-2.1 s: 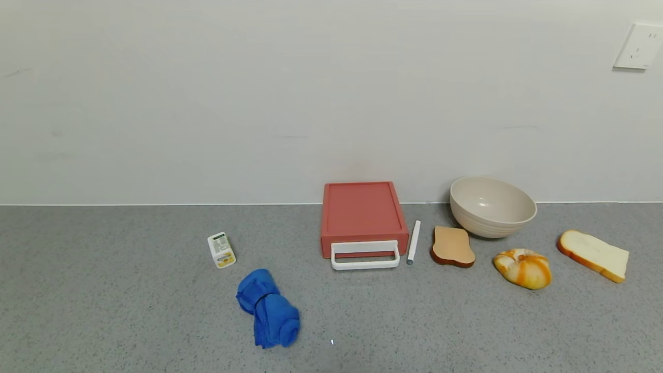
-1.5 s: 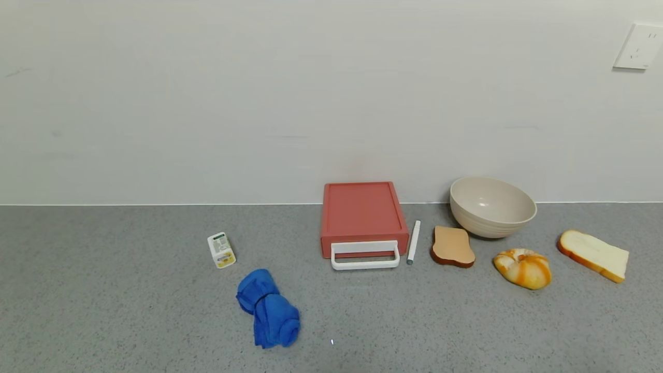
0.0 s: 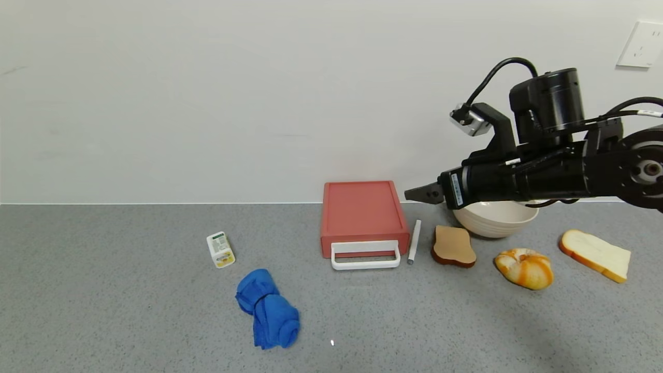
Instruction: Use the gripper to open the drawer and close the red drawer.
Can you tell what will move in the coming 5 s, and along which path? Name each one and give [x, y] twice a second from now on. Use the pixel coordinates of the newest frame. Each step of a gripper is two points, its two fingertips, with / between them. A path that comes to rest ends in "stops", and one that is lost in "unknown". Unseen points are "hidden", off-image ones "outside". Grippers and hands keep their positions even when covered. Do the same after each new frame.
red drawer with white handle: [364, 226] [364, 226] [364, 226] [364, 226] [364, 226] [364, 226] [364, 227] [365, 231] [366, 241] [367, 253] [368, 268]
robot's right gripper: [405, 196]/[444, 183] [385, 226]/[424, 210] [361, 249]/[400, 229] [341, 259]/[379, 237] [337, 267]/[373, 247] [338, 270]/[373, 252] [338, 275]/[374, 258] [340, 285]/[378, 270] [344, 301]/[385, 286] [345, 318]/[388, 301] [342, 336]/[389, 318]

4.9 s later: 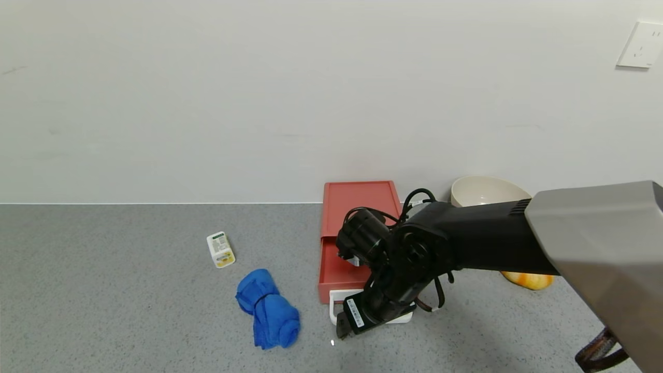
red drawer with white handle: [368, 266] [369, 277] [369, 281] stops
robot's right gripper: [343, 334]/[389, 315] [344, 348]/[393, 329] [342, 357]/[393, 338] [341, 350]/[395, 330] [371, 297]/[423, 274] [426, 240]/[470, 229] [464, 219]/[506, 214] [469, 223]/[512, 219] [470, 224]/[512, 220] [458, 261]/[508, 250] [401, 304]/[460, 287]

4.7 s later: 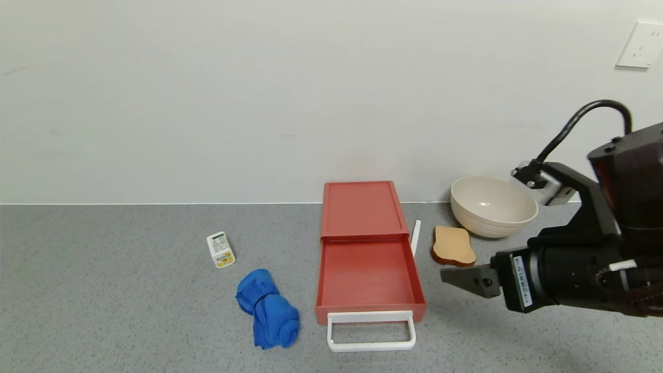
robot's right gripper: [443, 276]/[498, 263] [384, 319]/[443, 299] [360, 340]/[419, 324] [350, 327]/[406, 316] [342, 322]/[396, 312] [337, 334]/[392, 322] [337, 348]/[394, 337] [335, 354]/[392, 342] [338, 348]/[396, 337] [334, 335]/[390, 329] [339, 329]/[395, 323]

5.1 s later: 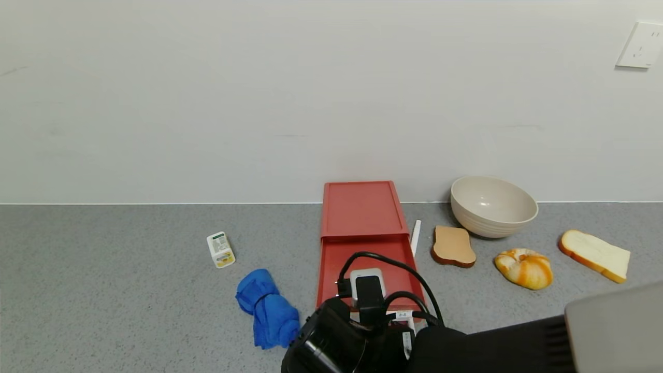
red drawer with white handle: [370, 286] [370, 286] [370, 281] [370, 276] [369, 265] [368, 256] [367, 249] [367, 242] [366, 235] [364, 228] [364, 226]
robot's right gripper: [337, 328]/[393, 322] [339, 324]/[394, 317] [339, 319]/[393, 311] [339, 308]/[391, 300] [339, 294]/[388, 286] [338, 283]/[386, 276] [327, 274]/[374, 265] [328, 267]/[373, 259] [324, 260]/[368, 252] [326, 252]/[368, 244] [327, 251]/[368, 242]

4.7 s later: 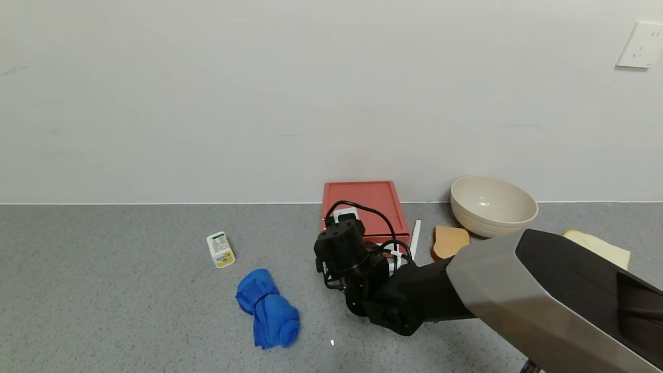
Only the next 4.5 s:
robot's right gripper: [326, 252]/[367, 244] [327, 251]/[368, 242] [320, 236]/[365, 223] [350, 221]/[398, 196] [427, 218]/[477, 185] [570, 241]/[622, 204] outside outside outside outside

